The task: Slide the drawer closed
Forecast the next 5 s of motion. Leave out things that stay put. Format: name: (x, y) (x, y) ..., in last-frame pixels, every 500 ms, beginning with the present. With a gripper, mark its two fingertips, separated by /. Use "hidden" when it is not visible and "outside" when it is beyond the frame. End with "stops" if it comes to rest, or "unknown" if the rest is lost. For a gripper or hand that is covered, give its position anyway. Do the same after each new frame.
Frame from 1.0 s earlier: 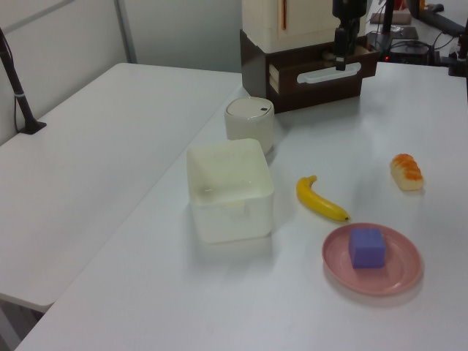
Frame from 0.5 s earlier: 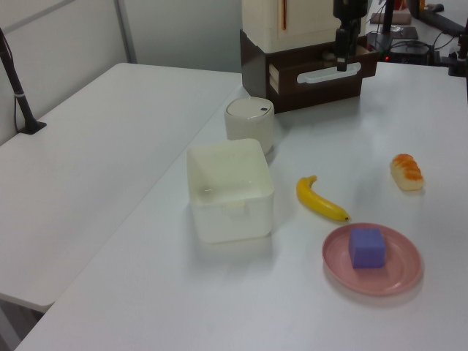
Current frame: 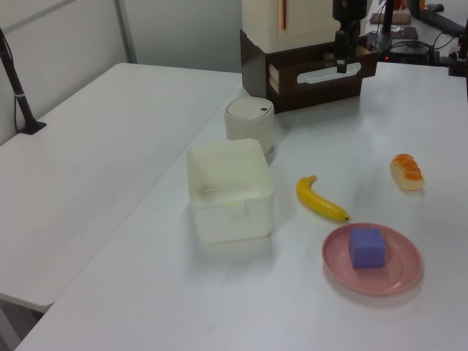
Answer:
dark brown drawer with white handle: (323, 69) (323, 69) (323, 69) (323, 69) (323, 69) (323, 69) (323, 68) (322, 67) (319, 64) (316, 61) (315, 61)
gripper: (351, 57)/(342, 72) (347, 68)/(345, 72) (346, 74)/(345, 75) (346, 81)/(345, 82) (342, 82)/(340, 83) (343, 82)/(340, 83) (341, 85)/(339, 86) (342, 79)/(339, 80) (340, 75)/(337, 75) (338, 71)/(335, 72) (335, 71)/(332, 72)

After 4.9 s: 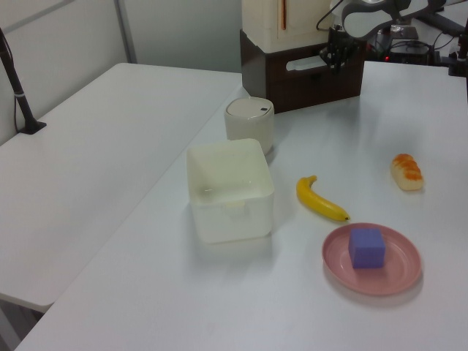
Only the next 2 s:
gripper: (338, 71)/(334, 72) (314, 78)/(311, 79) (313, 81)/(310, 83) (331, 67)/(325, 74) (339, 59)/(326, 73)

